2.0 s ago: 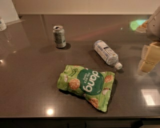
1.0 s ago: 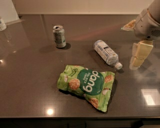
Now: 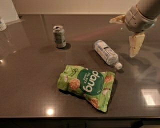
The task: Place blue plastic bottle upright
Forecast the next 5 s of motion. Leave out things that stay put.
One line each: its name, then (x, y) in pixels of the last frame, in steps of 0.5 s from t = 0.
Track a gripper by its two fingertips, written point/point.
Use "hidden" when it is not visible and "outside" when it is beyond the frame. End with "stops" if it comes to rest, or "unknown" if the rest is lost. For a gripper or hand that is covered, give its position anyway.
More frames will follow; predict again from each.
robot gripper: (110, 22)/(132, 56) (104, 23)/(133, 53) (101, 29)/(134, 53) (99, 36)/(135, 56) (96, 44)/(135, 59) (94, 49)/(132, 60) (92, 54)/(130, 62) (92, 54)/(128, 60) (95, 56)/(123, 60) (98, 57)/(119, 60) (98, 55)/(116, 58)

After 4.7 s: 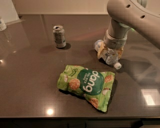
clear plastic bottle with blue label: (107, 53) (105, 50) (103, 47) (99, 41) (96, 38) (97, 38) (97, 39) (96, 40) (96, 40) (95, 38) (96, 37)
robot gripper: (99, 58)/(118, 59) (97, 54)/(115, 57) (96, 50)/(113, 55) (91, 43)/(106, 51) (87, 37)/(100, 48) (87, 36)/(98, 48) (88, 35)/(96, 48) (88, 34)/(91, 46) (89, 33)/(88, 43) (90, 32)/(89, 39) (92, 31)/(89, 37)

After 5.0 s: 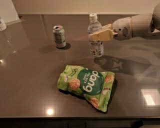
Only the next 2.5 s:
clear plastic bottle with blue label: (96, 37) (95, 38) (95, 39) (95, 41) stops
robot gripper: (92, 31)/(89, 37) (92, 32)/(89, 38) (92, 33)/(89, 39) (92, 35)/(89, 41) (92, 35)/(89, 41) (93, 33)/(91, 45)

